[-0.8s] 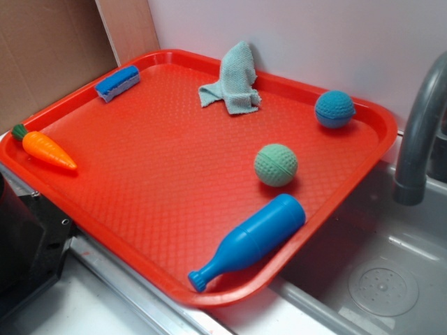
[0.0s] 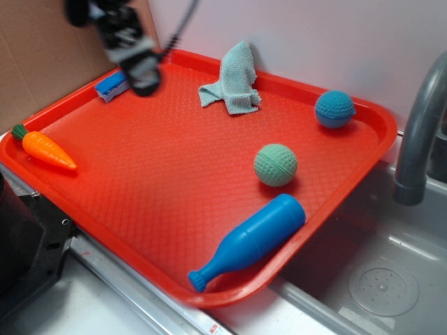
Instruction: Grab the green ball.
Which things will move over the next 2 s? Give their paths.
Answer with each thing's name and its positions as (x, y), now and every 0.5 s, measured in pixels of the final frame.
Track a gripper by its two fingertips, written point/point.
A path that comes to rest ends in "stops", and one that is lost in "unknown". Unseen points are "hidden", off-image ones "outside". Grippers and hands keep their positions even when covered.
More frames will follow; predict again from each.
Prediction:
green dimpled ball: (276, 165) (276, 165) (276, 167) (268, 159) (242, 120)
robot's right gripper: (131, 49)/(155, 81) (263, 98)/(278, 137) (269, 142)/(287, 177) (260, 167)/(274, 188) (185, 84)/(198, 94)

